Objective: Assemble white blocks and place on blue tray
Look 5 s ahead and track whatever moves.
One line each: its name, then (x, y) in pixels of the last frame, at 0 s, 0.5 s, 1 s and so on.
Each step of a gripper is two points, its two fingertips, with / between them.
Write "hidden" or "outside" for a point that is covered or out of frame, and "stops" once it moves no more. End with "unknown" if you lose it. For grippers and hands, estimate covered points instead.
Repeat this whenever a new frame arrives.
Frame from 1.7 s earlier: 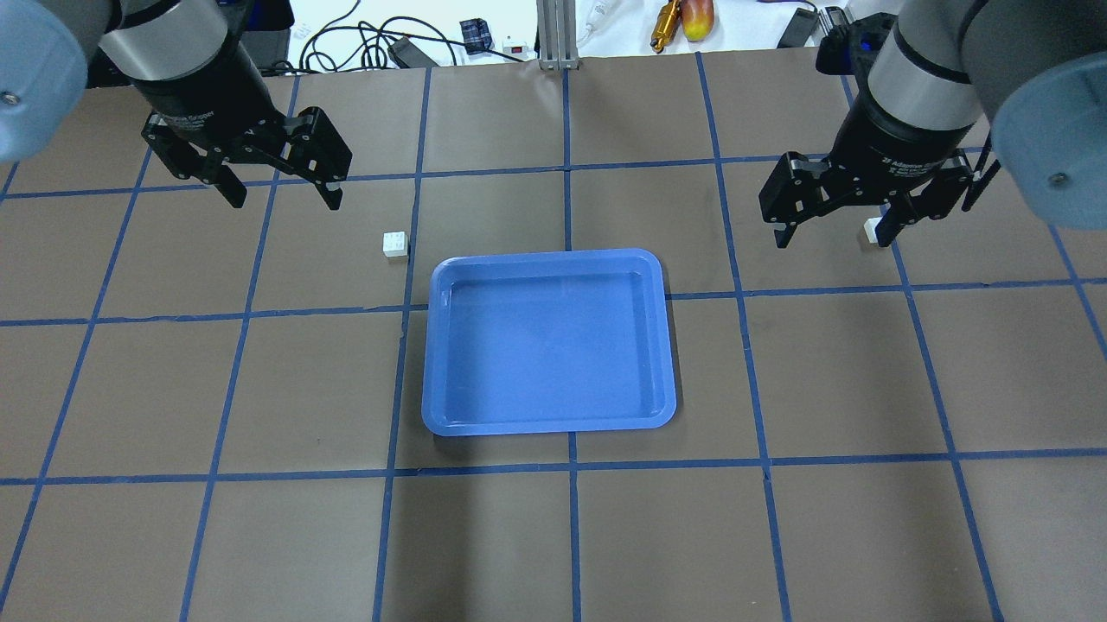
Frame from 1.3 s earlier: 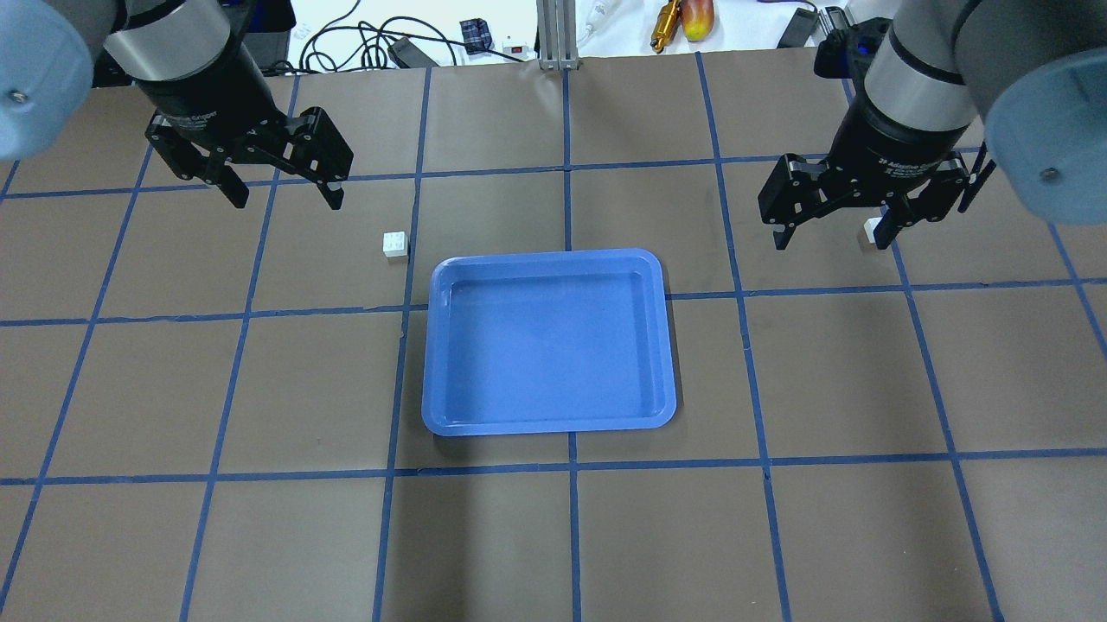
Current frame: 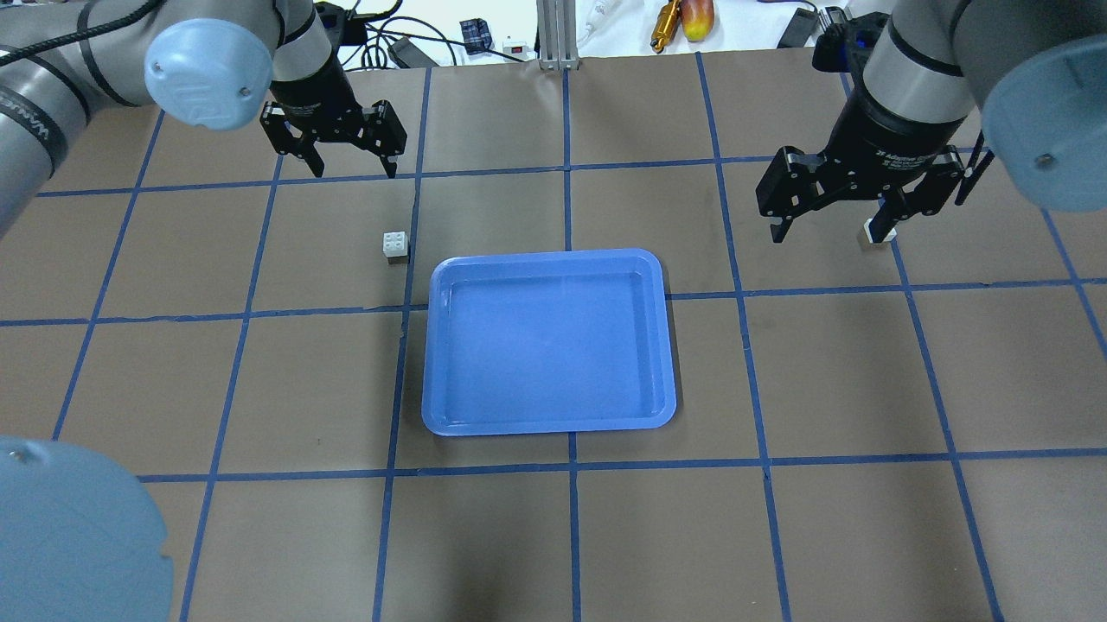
small white block: (394, 244) (394, 244) (394, 244) (394, 244) (394, 244) (394, 244) (393, 244) (391, 244) (400, 241) (440, 259) (480, 276)
robot's left gripper: (323, 173)/(390, 173) (347, 189)/(407, 188) (363, 219)/(419, 219) (370, 240)/(423, 240) (373, 242)/(422, 242) (368, 242)/(415, 241) (372, 245)/(413, 242) (378, 245)/(409, 243) (387, 239)/(408, 237) (406, 239)/(428, 237) (467, 272)/(491, 269)
robot's right gripper: (778, 235)/(869, 236) (815, 223)/(894, 213) (914, 226)/(966, 195) (964, 225)/(988, 182) (978, 223)/(979, 172) (969, 226)/(956, 175) (958, 223)/(947, 173) (940, 225)/(928, 177) (919, 239)/(904, 191) (904, 242)/(888, 195) (898, 246)/(882, 201)

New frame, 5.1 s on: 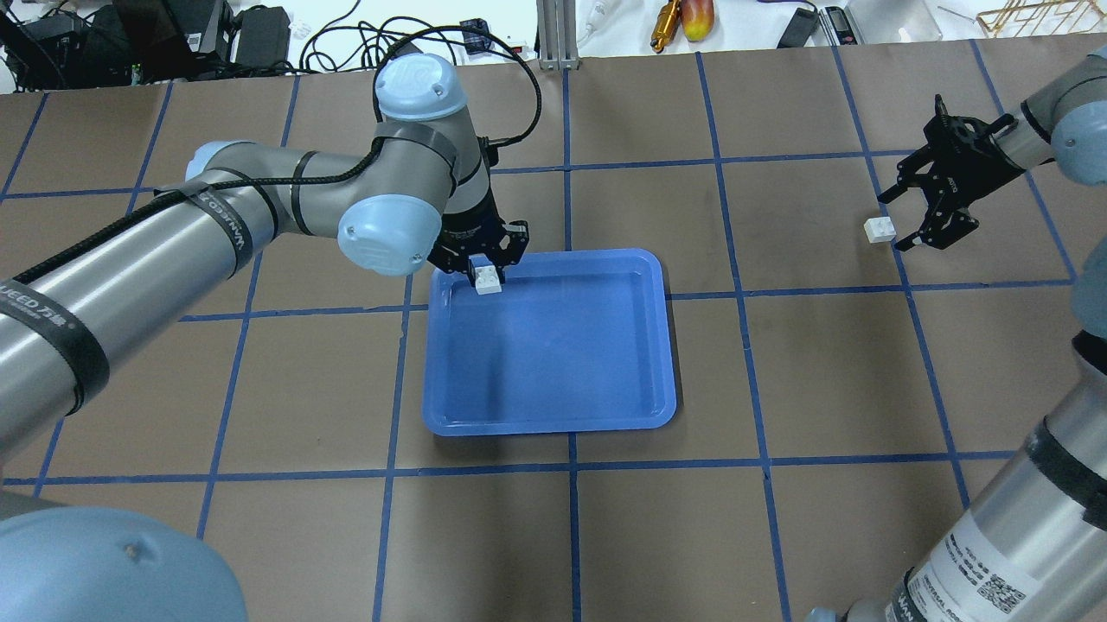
small white block: (488, 280) (524, 307) (536, 326) (534, 337) stops
small white block: (879, 230) (879, 230) (879, 230) (878, 230) (875, 229) (860, 218) (821, 215) (763, 237) (703, 265) (644, 294) (606, 305)
robot's left gripper: (477, 282)/(501, 278) (519, 311)/(543, 307) (526, 329)/(548, 325) (524, 342)/(547, 339) (523, 346)/(550, 342) (502, 325)/(558, 316) (488, 318)/(534, 306) (505, 325)/(510, 324) (507, 325)/(508, 325) (508, 330)/(509, 330) (508, 335)/(508, 335)
robot's right gripper: (896, 247)/(881, 202) (892, 248)/(877, 207) (896, 251)/(880, 212) (891, 249)/(878, 216) (882, 241)/(874, 223) (876, 229)/(867, 211) (831, 227)/(824, 208) (770, 248)/(767, 227) (700, 285)/(701, 262) (645, 310)/(646, 286) (605, 319)/(607, 296)

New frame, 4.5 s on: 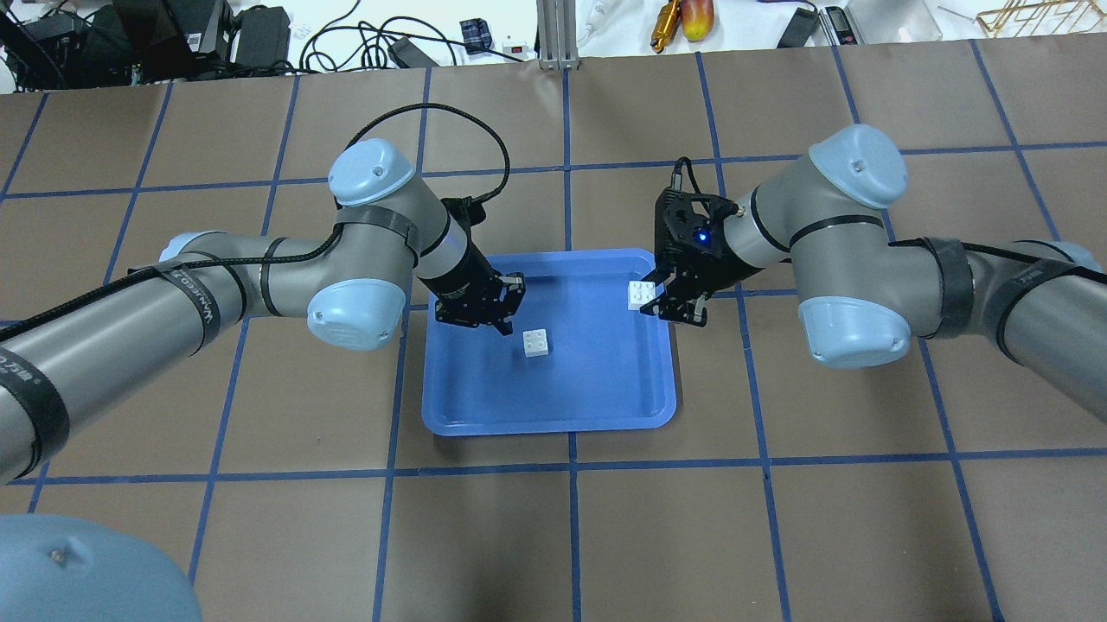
small white block: (642, 295) (605, 306) (579, 319) (569, 325) (565, 332) (561, 339) stops
robot's right gripper: (644, 310)/(644, 286) (604, 319)/(606, 296) (580, 332)/(582, 310) (571, 338)/(573, 316) (567, 345)/(569, 323) (562, 353)/(565, 331) (563, 354)/(566, 332) (560, 358)/(564, 336) (559, 362)/(565, 333) (563, 355)/(583, 302) (600, 328)/(638, 282)

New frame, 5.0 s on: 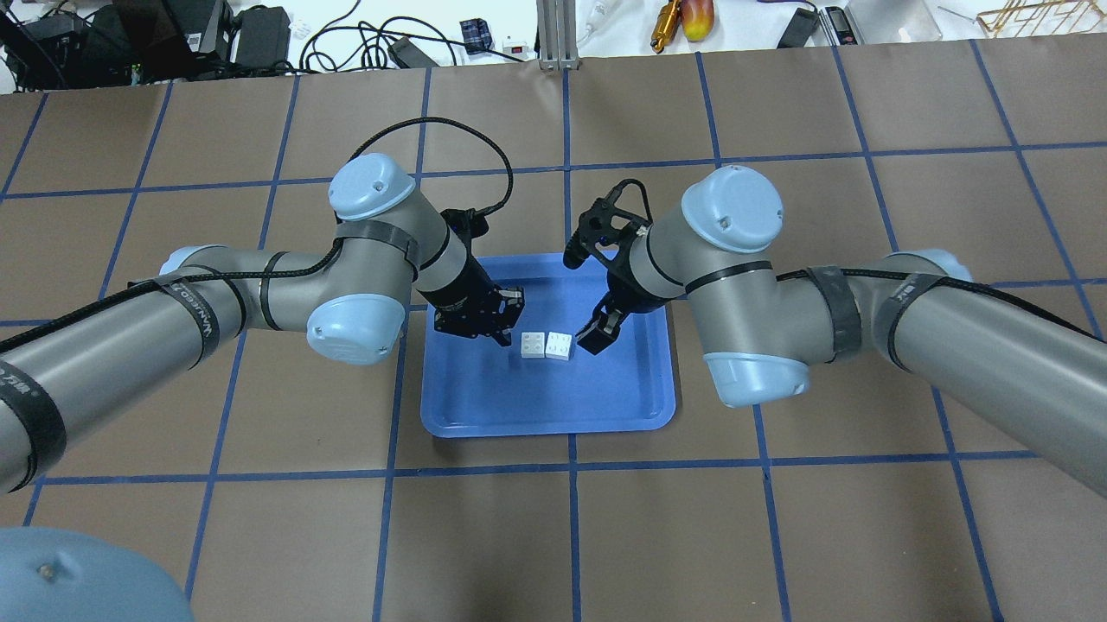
robot's left gripper: (508, 341)/(508, 341) (513, 346)/(513, 346) (516, 348)/(516, 348) (520, 350)/(520, 350) (524, 352)/(524, 352) (528, 354)/(528, 354) (534, 355)/(535, 355) (520, 340)/(520, 340) (465, 309)/(466, 309) (363, 283)/(369, 283) (266, 252)/(328, 253)
robot's right gripper: (593, 331)/(629, 283) (697, 293)/(751, 260) (781, 236)/(855, 225) (809, 210)/(897, 215) (820, 194)/(915, 207) (826, 189)/(925, 210) (816, 202)/(919, 218) (820, 207)/(925, 222) (807, 211)/(911, 229) (792, 224)/(895, 238) (792, 225)/(894, 237)

